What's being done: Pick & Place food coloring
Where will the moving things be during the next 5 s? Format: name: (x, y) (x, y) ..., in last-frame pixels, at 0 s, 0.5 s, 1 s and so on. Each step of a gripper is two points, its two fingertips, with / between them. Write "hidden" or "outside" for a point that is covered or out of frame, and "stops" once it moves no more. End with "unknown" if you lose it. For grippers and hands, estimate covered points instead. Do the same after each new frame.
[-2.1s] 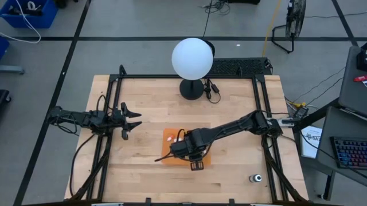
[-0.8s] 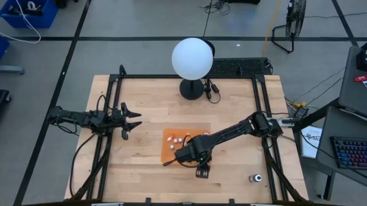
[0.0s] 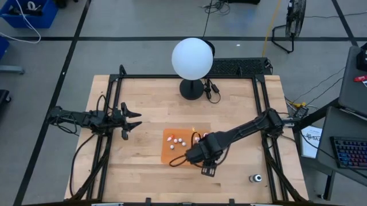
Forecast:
robot's right gripper: (211, 162)/(213, 154) (232, 177)/(236, 169) (252, 176)/(258, 172) (252, 179)/(258, 175) (253, 182)/(259, 179) (257, 183)/(263, 181) (259, 182)/(264, 180) (253, 173)/(255, 171) (239, 162)/(240, 162) (253, 153)/(256, 148) (253, 158)/(256, 151)

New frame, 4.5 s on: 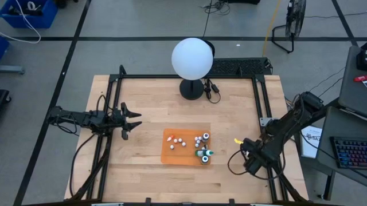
white-capped food coloring bottle: hidden hidden (226, 151) (227, 145) (224, 145) (220, 145) (212, 141) (207, 139) (207, 142) (206, 141) (205, 138)
robot's left gripper: (142, 115)/(143, 122) (142, 115)/(143, 122) (142, 115)/(143, 122) (142, 115)/(143, 122) (141, 111)/(143, 118) (141, 110)/(142, 117) (142, 109)/(142, 116) (183, 114)/(185, 129) (208, 129)/(207, 144) (204, 130)/(201, 145) (207, 130)/(205, 144)
robot's right gripper: (253, 153)/(256, 148) (253, 158)/(256, 151) (231, 155)/(232, 152) (226, 147)/(227, 145) (221, 146)/(221, 143) (219, 143)/(219, 140) (209, 145)/(209, 141) (204, 138)/(204, 135) (204, 142)/(204, 139) (204, 141)/(203, 137) (202, 137)/(201, 134)

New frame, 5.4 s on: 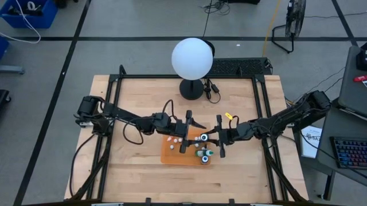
white-capped food coloring bottle: (204, 138) (204, 136) (199, 136) (192, 141) (189, 149) (186, 157) stops
robot's left gripper: (207, 129)/(205, 142) (207, 130)/(206, 138) (199, 131)/(199, 136) (191, 138)/(191, 144) (186, 151)/(185, 156) (188, 154)/(187, 159) (187, 145)/(184, 161) (154, 118)/(153, 133) (144, 118)/(142, 131) stops
robot's right gripper: (201, 137)/(201, 134) (201, 137)/(201, 133) (201, 141)/(201, 131) (202, 142)/(201, 131) (202, 141)/(201, 131) (202, 141)/(201, 131) (202, 141)/(201, 131) (209, 140)/(208, 130) (229, 131)/(229, 121) (233, 131)/(232, 122) (232, 132)/(231, 124)

